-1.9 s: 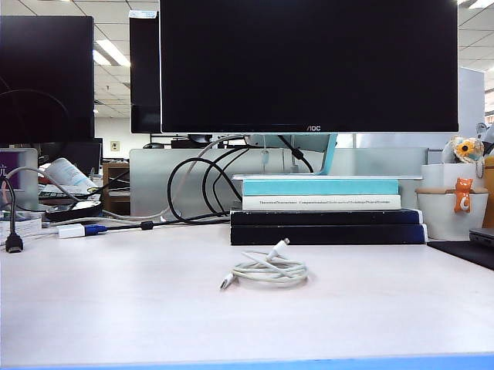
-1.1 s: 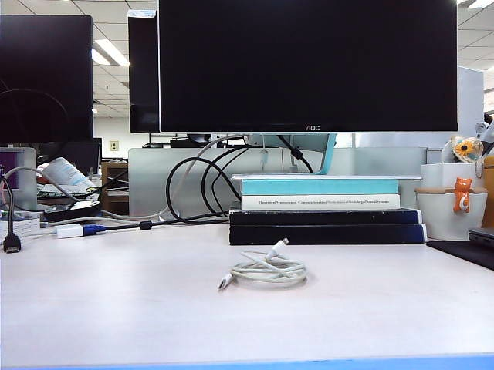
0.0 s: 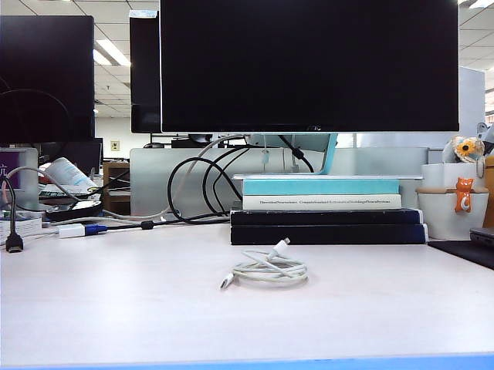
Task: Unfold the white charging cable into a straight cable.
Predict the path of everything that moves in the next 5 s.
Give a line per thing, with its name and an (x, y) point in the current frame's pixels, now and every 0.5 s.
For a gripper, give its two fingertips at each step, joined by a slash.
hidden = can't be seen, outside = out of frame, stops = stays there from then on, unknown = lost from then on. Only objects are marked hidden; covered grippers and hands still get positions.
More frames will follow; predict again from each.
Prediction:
white charging cable: (267, 269) (267, 269) (267, 269) (267, 269) (267, 269) (267, 269) (267, 269) (267, 269) (269, 271) (250, 261) (249, 210)
robot's left gripper: outside (60, 19)/(60, 19) (111, 96)/(116, 94) (129, 146)/(146, 142) (157, 181)/(181, 172) (189, 241)/(218, 227) (220, 249)/(267, 218) (214, 256)/(266, 242) (234, 275)/(264, 270) (240, 268)/(242, 269) (236, 201)/(237, 202)
robot's right gripper: outside outside outside (472, 84)/(473, 85) (388, 110)/(399, 124) (367, 162)/(380, 175) (367, 161)/(380, 174) (366, 161)/(379, 173) (366, 161)/(379, 173) (365, 161)/(378, 173) (348, 100)/(359, 119)

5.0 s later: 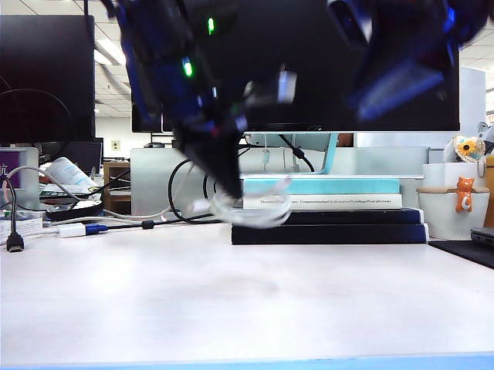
white charging cable: (249, 207) (237, 149) (249, 59) (259, 9) hidden hidden hidden (355, 12) (344, 11) (334, 10) (329, 6)
robot's left gripper: (238, 198)/(239, 199) (230, 143)/(230, 143) (241, 44)/(241, 45) outside outside outside outside outside outside outside outside
robot's right gripper: (347, 93)/(357, 113) (354, 35)/(362, 59) outside outside outside outside outside outside outside outside outside

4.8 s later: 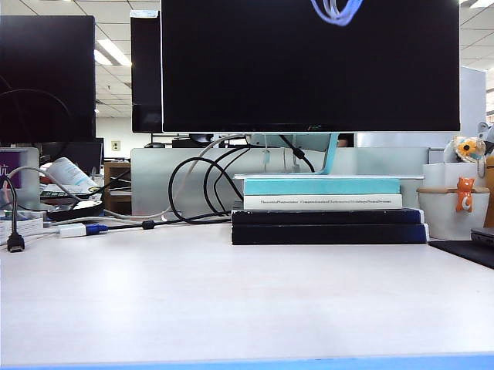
white charging cable: (337, 7) (317, 4) (307, 3) (305, 3) (309, 3) (327, 5) (331, 13) hidden hidden hidden hidden

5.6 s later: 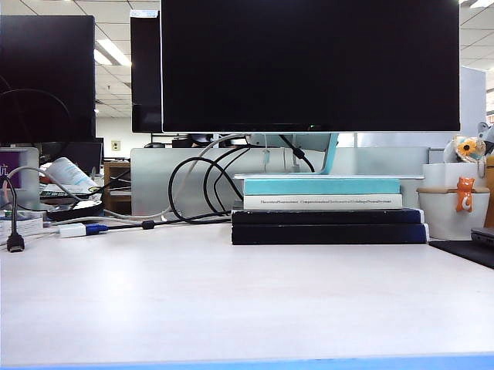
white charging cable: hidden (241, 12) (259, 23) (252, 38) (245, 44) (299, 95) (330, 129) (317, 138) (297, 158) (308, 188) (367, 238)
robot's right gripper: outside outside outside outside outside outside outside outside outside (302, 26)/(310, 30) (343, 58)/(386, 56)

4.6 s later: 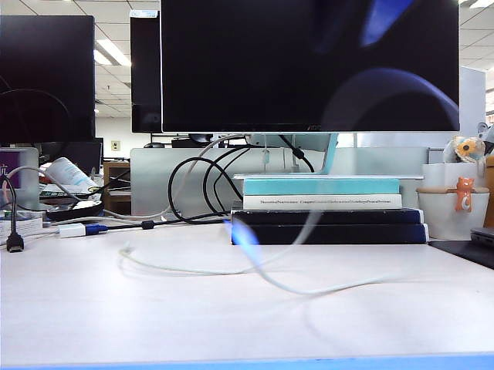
white charging cable: (336, 204) (377, 248) (384, 256) (384, 256) (384, 256) (384, 256) (384, 256) (392, 245) (397, 247) (390, 254) (382, 261)
robot's right gripper: (317, 44)/(360, 47) (355, 63)/(401, 67) (438, 214)/(475, 227) (411, 253)/(452, 277) (407, 366)/outside outside outside (461, 174)/(463, 174) outside outside outside

